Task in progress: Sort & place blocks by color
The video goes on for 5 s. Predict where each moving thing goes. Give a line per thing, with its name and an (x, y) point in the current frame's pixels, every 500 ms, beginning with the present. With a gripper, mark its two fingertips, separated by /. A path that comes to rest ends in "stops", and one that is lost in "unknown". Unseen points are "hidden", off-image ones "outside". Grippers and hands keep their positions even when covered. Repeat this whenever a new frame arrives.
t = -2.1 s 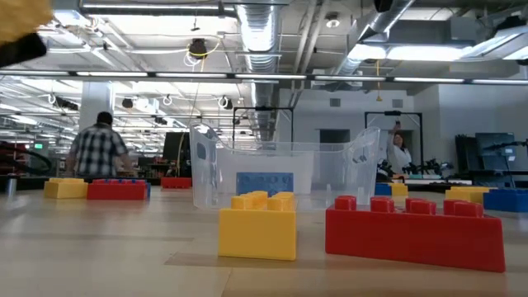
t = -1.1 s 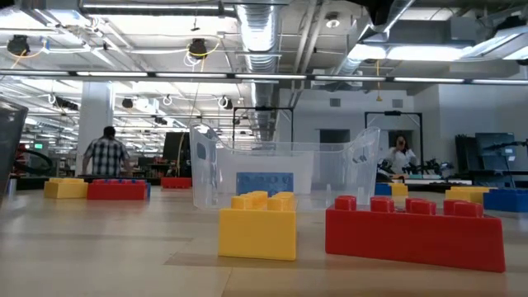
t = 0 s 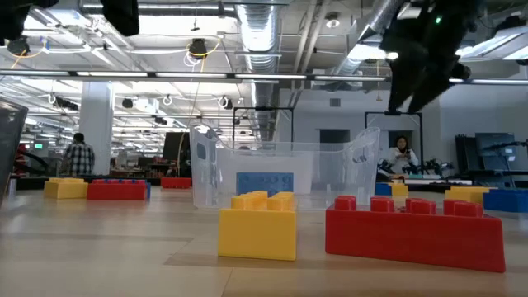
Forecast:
red block: hidden hidden hidden hidden hidden hidden hidden hidden (446, 64) (326, 82) (286, 115)
robot's left gripper: outside outside outside outside outside outside outside outside outside outside (195, 1)/outside
robot's right gripper: (392, 111)/(410, 113) (432, 143)/(446, 143) (422, 148)/(437, 146) (472, 146)/(483, 149) outside outside outside outside (427, 62)/(431, 77) (298, 65)/(303, 75) (276, 114)/(283, 122)

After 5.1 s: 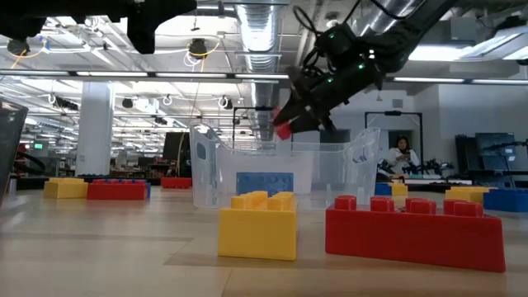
robot's left gripper: (195, 1)/outside (195, 6)/outside (195, 8)/outside (195, 10)/outside (195, 11)/outside (195, 13)/outside (193, 53)/(195, 33) (145, 119)/(143, 116) (133, 157)/(122, 159) (121, 191)/(102, 196) (126, 192)/(105, 198)
robot's right gripper: (275, 121)/(282, 129) (278, 111)/(291, 124) (354, 104)/(365, 112) (445, 113)/(453, 116) (508, 118)/(484, 118) outside/(511, 172) (516, 188)/(489, 179) (466, 165)/(448, 167) (434, 86)/(418, 104) (430, 83)/(416, 101) (427, 80)/(413, 98)

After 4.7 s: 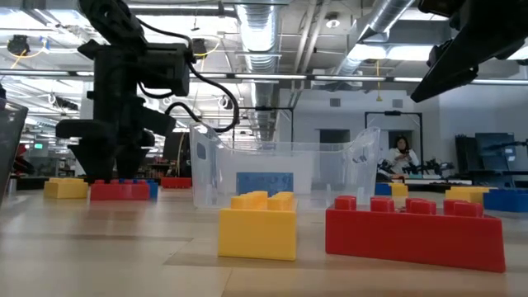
blue block: (131, 189) (133, 188) (171, 141) (232, 61) (263, 72) (301, 156) (323, 194) stops
blue block: (508, 200) (508, 200) (508, 200) (508, 200) (508, 200) (508, 200) (508, 200) (508, 200) (508, 200) (508, 200) (487, 199)
yellow block: (472, 196) (472, 196) (472, 196) (472, 196) (472, 196) (472, 196) (472, 196) (472, 196) (472, 196) (472, 196) (459, 196)
robot's left gripper: (123, 193)/(103, 199) (126, 194)/(109, 198) (137, 158)/(132, 159) (225, 49)/(222, 42) (263, 112)/(262, 106) (260, 118)/(261, 104) (251, 33)/(246, 7) outside stops
robot's right gripper: (429, 81)/(414, 99) (424, 80)/(411, 97) (412, 58)/(398, 81) outside/(366, 3) outside outside (385, 19)/(381, 46) (434, 138)/(440, 141) (469, 154)/(456, 153) (494, 190)/(467, 180) (470, 187)/(447, 179)

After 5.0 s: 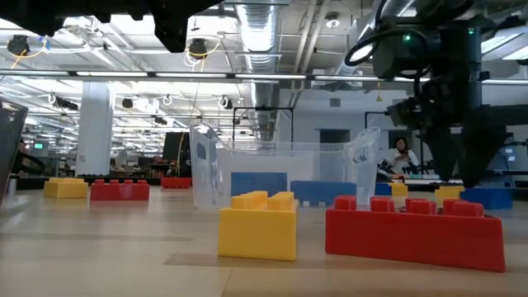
blue block: (487, 199) (514, 201) stops
yellow block: (459, 196) (459, 196) (459, 196) (459, 196) (460, 196) (434, 156) (389, 88) (344, 20) (279, 3) (226, 5) (210, 12)
robot's left gripper: outside outside outside outside outside outside outside outside (223, 6)/outside (224, 20)/outside (223, 26)/(219, 6)
robot's right gripper: (470, 187)/(447, 179) (486, 181)/(457, 174) (468, 181)/(445, 175) (463, 193)/(440, 187) (459, 192)/(438, 186) (467, 215)/(445, 205) (450, 170)/(444, 169) outside/(333, 10) outside outside outside

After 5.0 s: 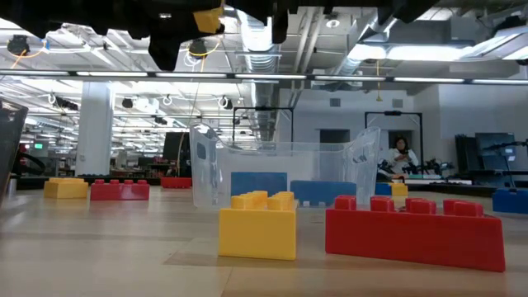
yellow block: (210, 12) (170, 21) (77, 31) hidden hidden hidden hidden hidden hidden hidden hidden
robot's left gripper: (223, 26)/(219, 6) (197, 34)/(194, 22) (52, 99)/(37, 86) outside outside outside outside outside outside outside outside
robot's right gripper: outside outside outside outside outside outside/(280, 1) outside/(302, 22) (362, 105)/(349, 127) (406, 100)/(376, 149) (423, 105)/(384, 159) (446, 192)/(392, 203)

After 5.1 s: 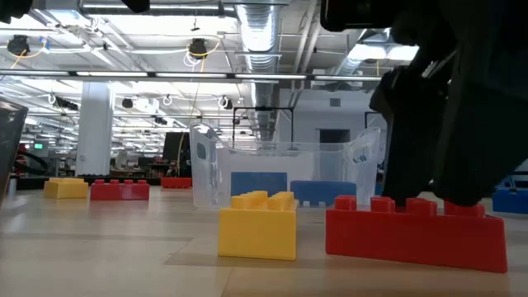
red block: (416, 234) (416, 234) (357, 129) (297, 24) (283, 57) (280, 126) hidden hidden hidden hidden hidden
robot's right gripper: (444, 199)/(395, 207) outside/(405, 269) (447, 230)/(429, 223) (315, 22)/(314, 32) (258, 64)/(262, 69) (278, 118)/(285, 123) (287, 117)/(295, 124) (324, 74)/(327, 84) (406, 108)/(404, 117) (502, 147)/(480, 150) outside/(500, 170)

